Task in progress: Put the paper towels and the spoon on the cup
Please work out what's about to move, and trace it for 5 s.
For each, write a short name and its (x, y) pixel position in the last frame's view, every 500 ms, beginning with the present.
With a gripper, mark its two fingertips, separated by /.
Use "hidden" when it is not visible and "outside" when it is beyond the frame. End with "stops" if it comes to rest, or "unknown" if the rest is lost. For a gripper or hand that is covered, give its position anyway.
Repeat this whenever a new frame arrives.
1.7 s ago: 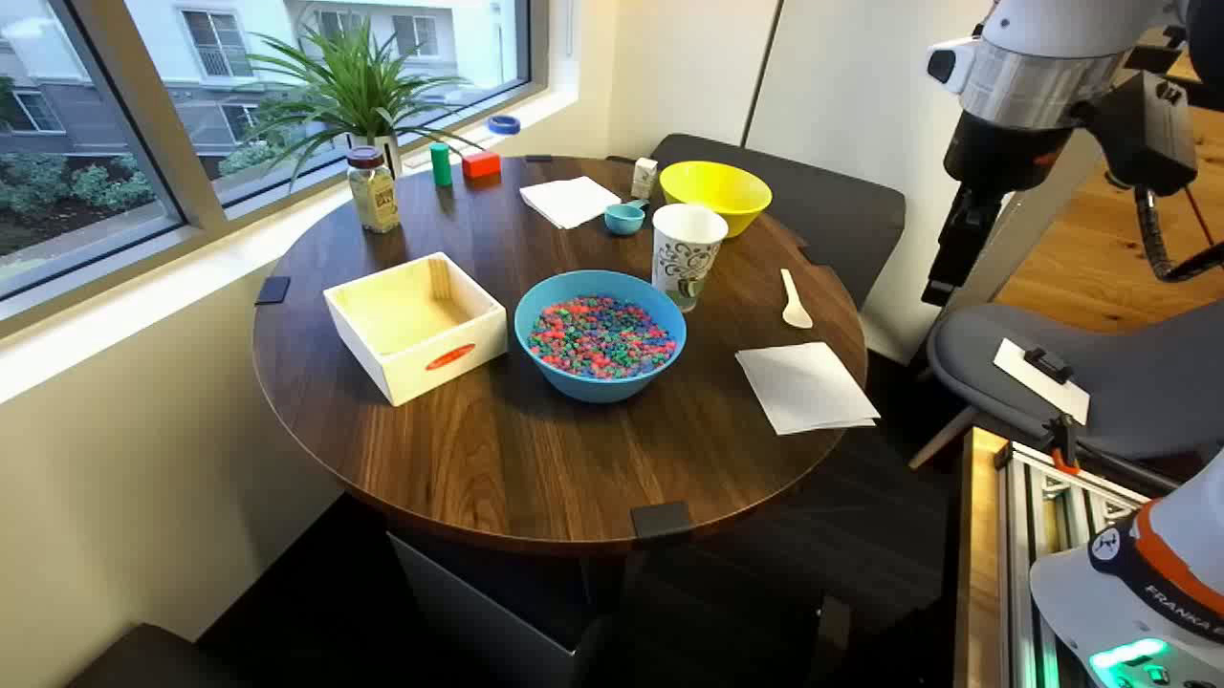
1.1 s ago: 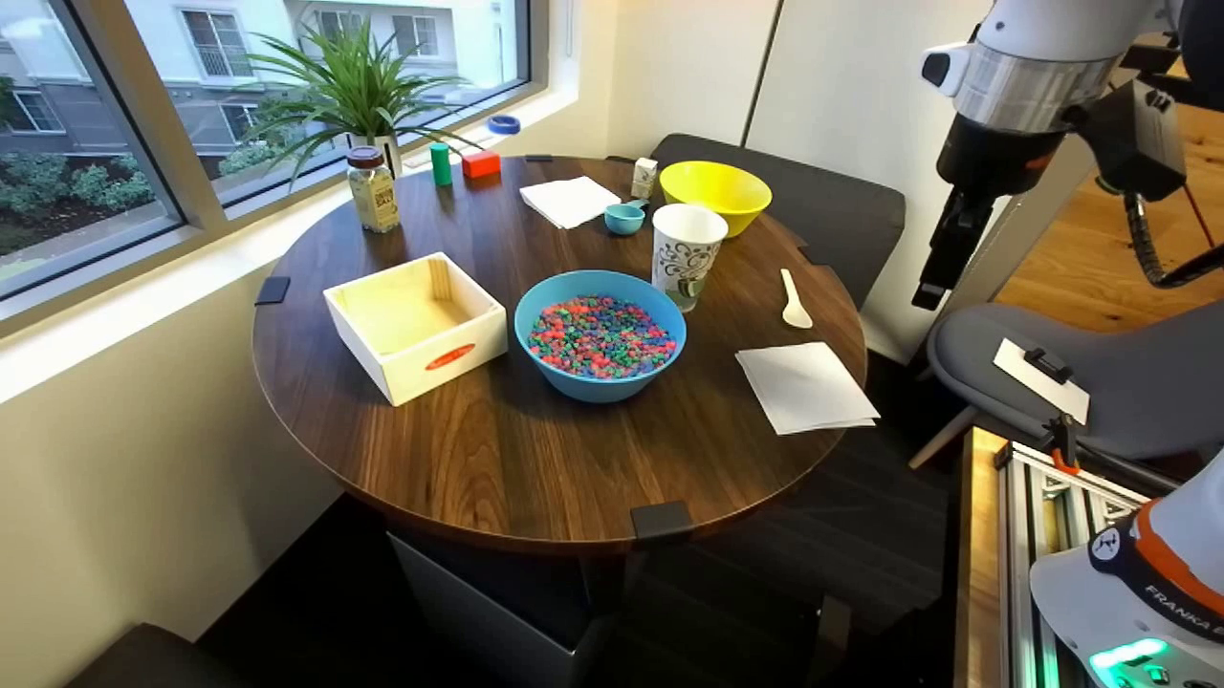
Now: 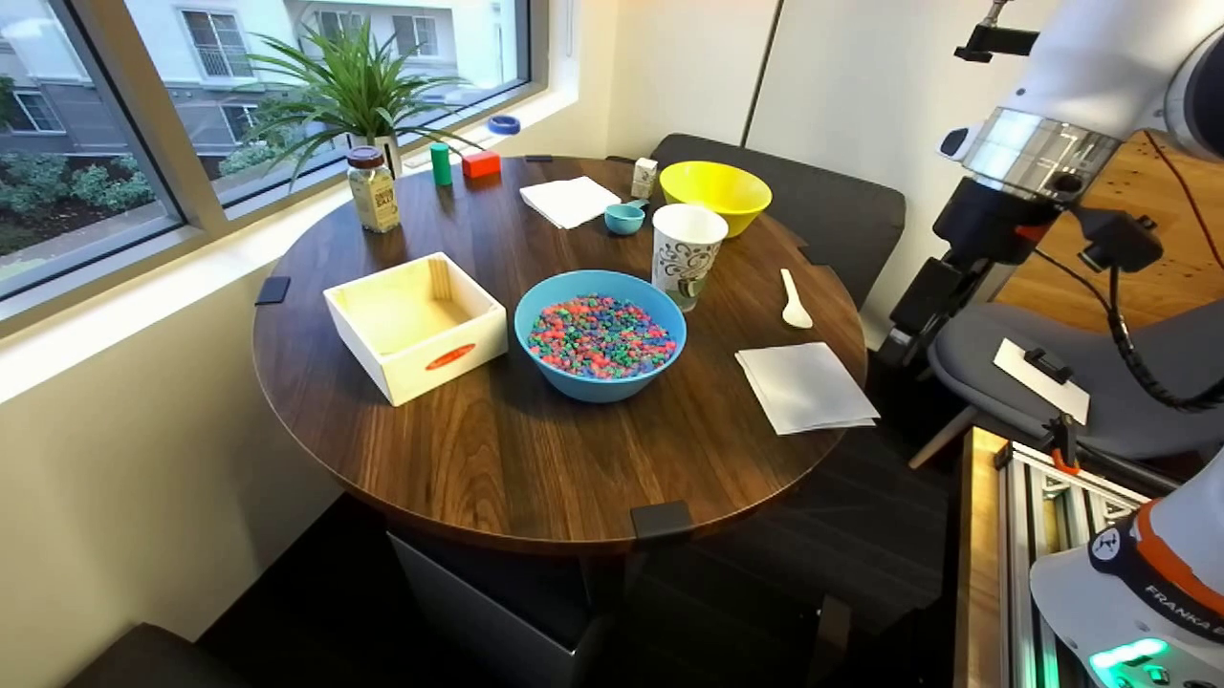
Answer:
white paper towels: (805, 388) (805, 388) (805, 388) (805, 388) (805, 388) (805, 387) (803, 382) (801, 378) (804, 369) (822, 350) (841, 323)
gripper: (914, 343)/(885, 363) (917, 362)/(891, 369) (924, 393)/(901, 402) (894, 407)/(876, 415) (865, 408)/(851, 412) (858, 421)/(848, 423) (859, 426)/(856, 426) (856, 424)/(856, 424) (857, 406)/(856, 407) (871, 372)/(870, 373) (874, 350)/(874, 351)

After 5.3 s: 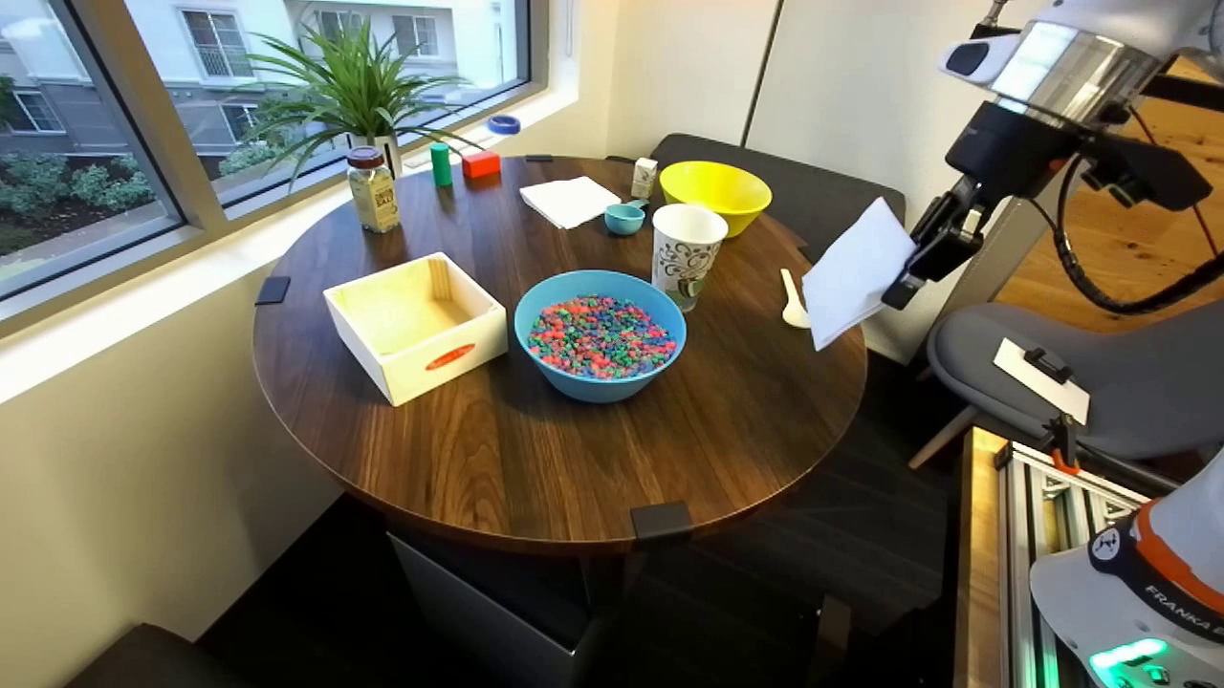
white paper towels: (859, 273) (859, 175) (857, 153) (841, 133) (807, 114) (769, 126) (761, 147) (761, 169) (761, 166) (743, 170) (735, 182)
gripper: (889, 302)/(889, 304) (887, 212)/(887, 215) (882, 188)/(882, 191) (874, 172)/(875, 175) (828, 146)/(829, 150) (785, 167)/(786, 170) (787, 182)/(789, 186) (788, 202)/(790, 205) (785, 199)/(787, 203) (768, 203)/(770, 206) (757, 216)/(759, 219)

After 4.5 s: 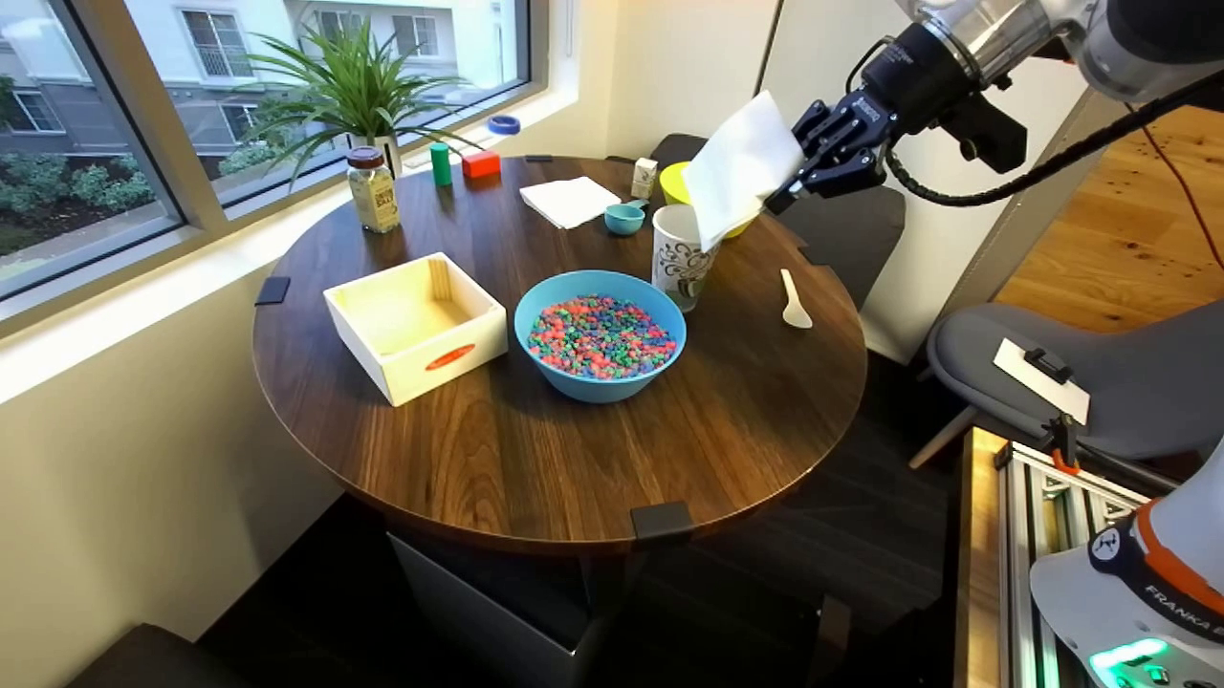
white paper towels: (742, 170) (735, 183) (728, 195) (729, 196) (734, 188) (730, 193) (726, 196) (723, 197) (714, 210) (704, 222) (703, 223)
gripper: (767, 204)/(769, 207) (757, 217)/(759, 220) (756, 229)/(758, 232) (766, 232)/(767, 234) (764, 220)/(765, 223) (760, 226)/(761, 229) (755, 227)/(756, 229) (752, 231)/(753, 233) (751, 234)/(752, 238) (754, 218)/(762, 240) (759, 218)/(774, 247)

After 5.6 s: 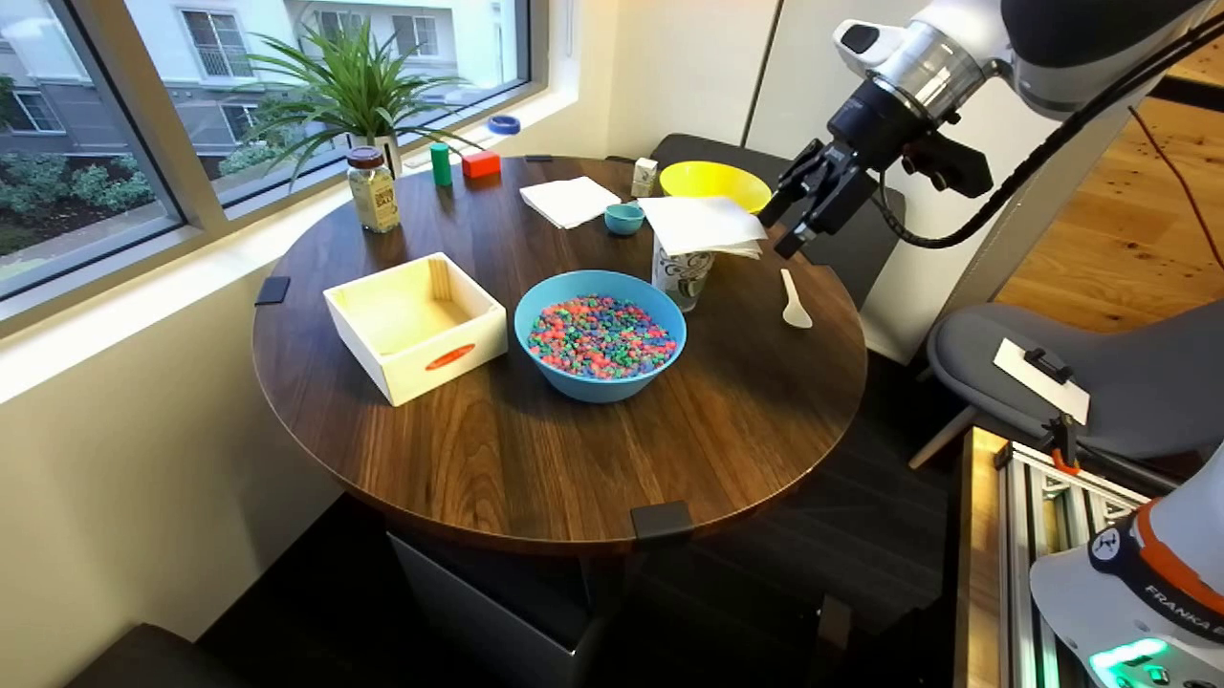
gripper: (761, 224)/(778, 253) (785, 229)/(801, 259) (822, 232)/(830, 251) (823, 234)/(827, 252) (841, 231)/(818, 241) (839, 261)/(805, 268) (833, 277)/(794, 284) (813, 293)/(791, 297) (816, 287)/(782, 292) (806, 290)/(783, 293) (797, 290)/(791, 291)

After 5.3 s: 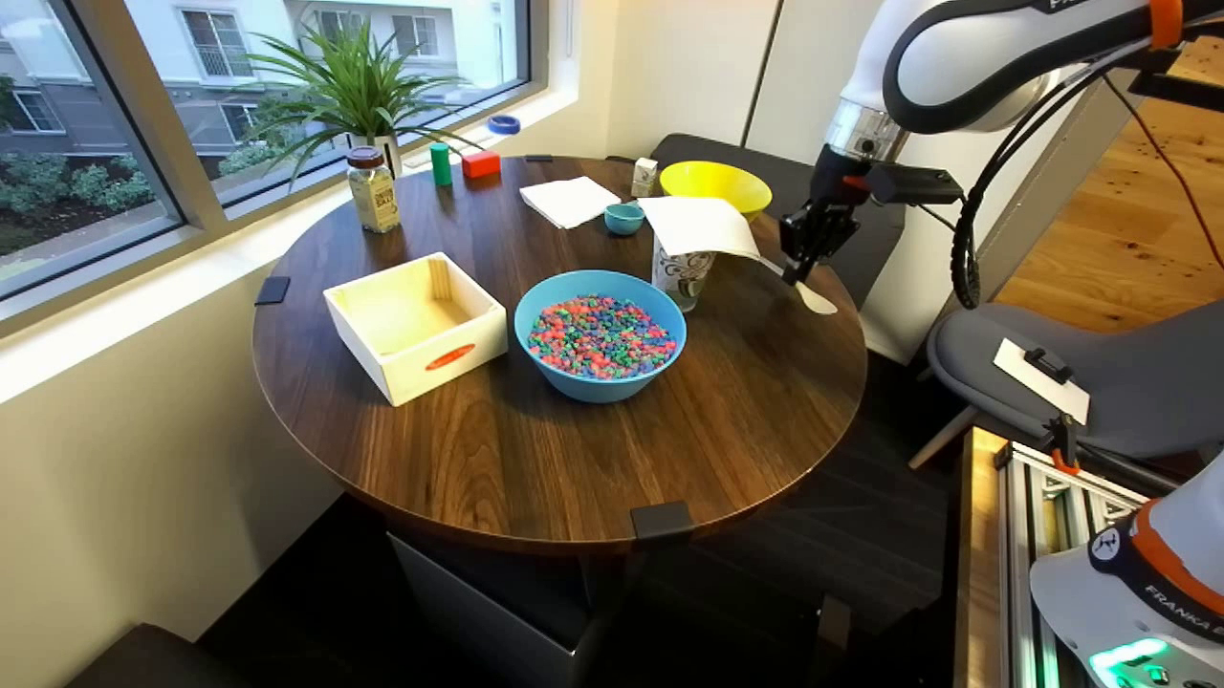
cream plastic spoon: (801, 289) (812, 234) (815, 185) (774, 171) (740, 185) (737, 185) (723, 195) (717, 204) (719, 211) stops
gripper: (795, 281)/(789, 282) (810, 234)/(804, 234) (805, 169)/(799, 170) (759, 163)/(754, 162) (731, 176)/(726, 176) (728, 177)/(722, 175) (718, 189)/(711, 188) (710, 196)/(703, 195) (711, 207)/(704, 205) (714, 206)/(707, 205) (705, 202)/(697, 202)

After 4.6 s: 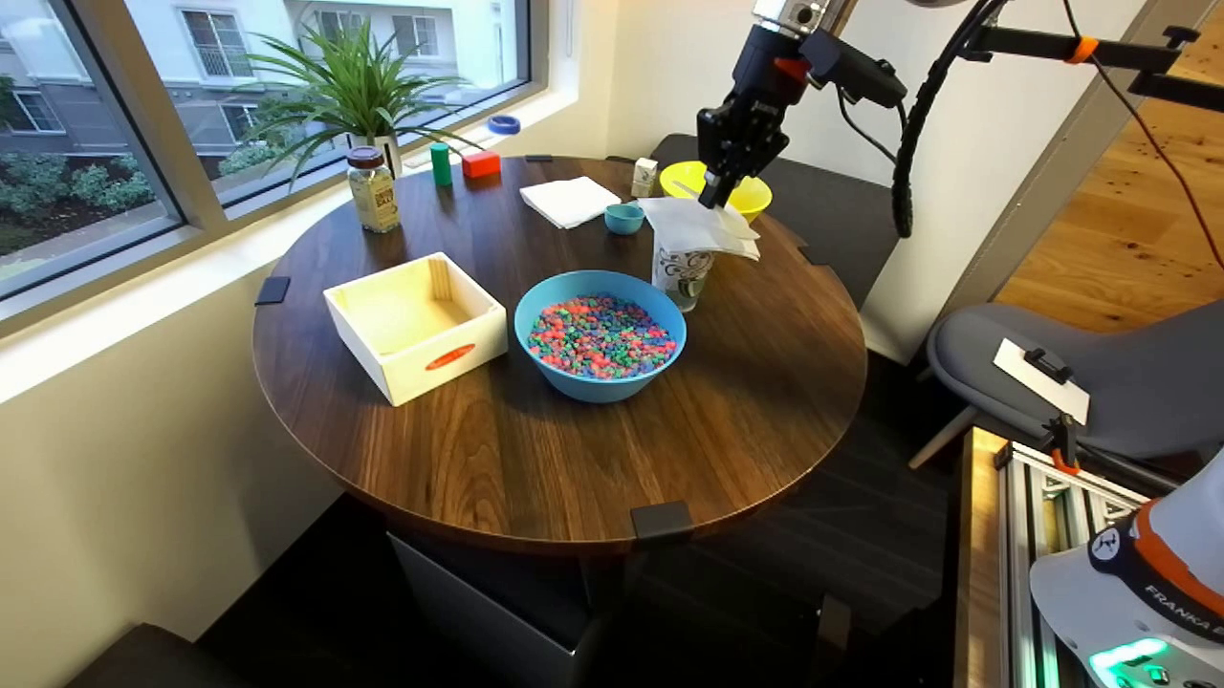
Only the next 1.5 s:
cream plastic spoon: (719, 212) (709, 214) (699, 215) (692, 216)
gripper: (714, 206)/(707, 205) (701, 202)/(694, 201) (691, 208)/(683, 208) (704, 200)/(669, 197)

